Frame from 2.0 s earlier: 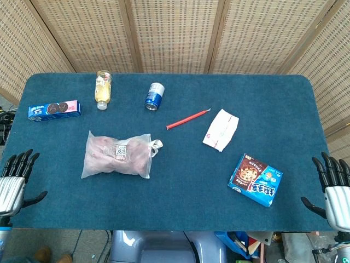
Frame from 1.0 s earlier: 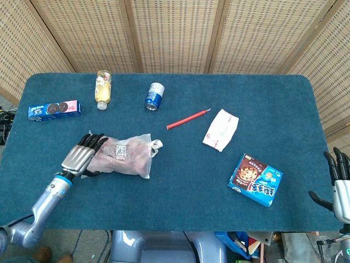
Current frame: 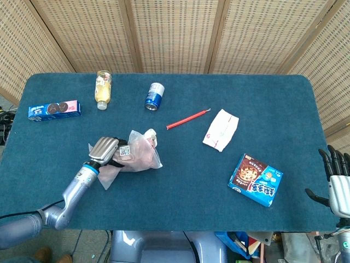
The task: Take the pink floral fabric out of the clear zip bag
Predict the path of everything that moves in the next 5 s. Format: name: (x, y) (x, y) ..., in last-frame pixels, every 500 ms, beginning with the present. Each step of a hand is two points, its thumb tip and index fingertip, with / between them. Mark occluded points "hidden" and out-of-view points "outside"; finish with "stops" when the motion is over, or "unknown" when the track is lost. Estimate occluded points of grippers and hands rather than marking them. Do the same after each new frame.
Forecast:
clear zip bag: (127, 156) (149, 151) (166, 149) (173, 147) (181, 150) (190, 152) (197, 151) (198, 149) stops
pink floral fabric: (129, 155) (151, 151) (168, 148) (175, 147) (183, 150) (191, 151) (198, 150) (199, 148) stops
left robot hand: (124, 166)/(127, 144) (130, 163)/(143, 144) (147, 161)/(160, 142) (152, 159)/(166, 141) (160, 162)/(174, 144) (168, 162)/(183, 145) (175, 162)/(190, 145) (175, 160)/(190, 143) (175, 159)/(190, 142) (176, 157)/(191, 140) (178, 156)/(192, 138)
right robot hand: (306, 190)/(319, 149) (290, 180)/(296, 138) (264, 173)/(261, 144) (254, 166)/(251, 139) (240, 159)/(238, 135) (228, 160)/(227, 135) (221, 162)/(220, 136) (220, 162)/(218, 135) (220, 164)/(214, 133) (220, 165)/(210, 132) (219, 165)/(208, 131)

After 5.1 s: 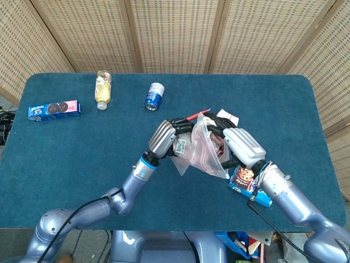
clear zip bag: (199, 146) (199, 147) (198, 148) (197, 147) (194, 146) (193, 148) (196, 154) (202, 174) (196, 172) (193, 180) (189, 179)
pink floral fabric: (200, 146) (200, 146) (199, 147) (199, 147) (196, 146) (196, 148) (200, 153) (204, 169) (198, 171) (194, 175) (190, 176)
left robot hand: (178, 156)/(192, 138) (178, 156)/(192, 137) (178, 156)/(192, 137) (177, 156)/(191, 136) (173, 156)/(192, 128) (171, 156)/(189, 115) (168, 151)/(177, 114) (159, 144)/(168, 110) (152, 152)/(165, 124) (153, 165)/(169, 140) (157, 170)/(173, 147)
right robot hand: (219, 165)/(207, 131) (218, 165)/(208, 134) (217, 165)/(208, 138) (216, 165)/(208, 140) (214, 165)/(207, 141) (208, 166)/(206, 145) (206, 167)/(207, 147) (204, 172)/(204, 153) (201, 179)/(198, 159) (197, 183)/(194, 164) (192, 184)/(189, 165)

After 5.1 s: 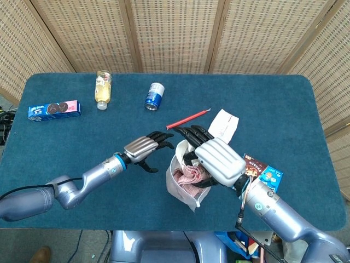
clear zip bag: (188, 179) (186, 180) (184, 181) (183, 182) (182, 183) stops
pink floral fabric: (190, 176) (187, 177) (185, 178) (184, 179) stops
left robot hand: (158, 170)/(174, 148) (163, 170)/(175, 154) (165, 170)/(176, 156) (166, 172)/(177, 158) (167, 174)/(178, 161) (167, 175)/(179, 162) (167, 175)/(179, 164) (166, 176)/(178, 165) (167, 176)/(177, 167) (168, 176)/(178, 169) (169, 176)/(176, 171)
right robot hand: (191, 184)/(188, 165) (189, 185)/(185, 167) (187, 186)/(183, 168) (185, 187)/(181, 169) (185, 187)/(180, 169) stops

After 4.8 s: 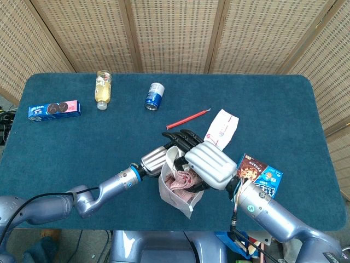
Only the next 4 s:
clear zip bag: (180, 185) (182, 184) (182, 184) (180, 181) (177, 172) (158, 159) (98, 147) (63, 142) (65, 135)
pink floral fabric: (182, 181) (183, 181) (184, 181) (183, 178) (183, 170) (184, 157) (191, 151) (196, 148) (196, 149)
left robot hand: (169, 176)/(178, 170) (168, 175)/(174, 171) (167, 174)/(172, 171) (162, 170)/(166, 166) (149, 160)/(154, 156) (121, 151)/(125, 146) (55, 138)/(59, 133) (25, 140)/(22, 115) (24, 155)/(8, 122)
right robot hand: (184, 189)/(179, 170) (184, 188)/(180, 170) (185, 188)/(181, 170) (188, 186)/(184, 167) (195, 179)/(191, 160) (208, 165)/(207, 145) (224, 149)/(225, 131) (236, 142)/(234, 115) (269, 151)/(271, 112)

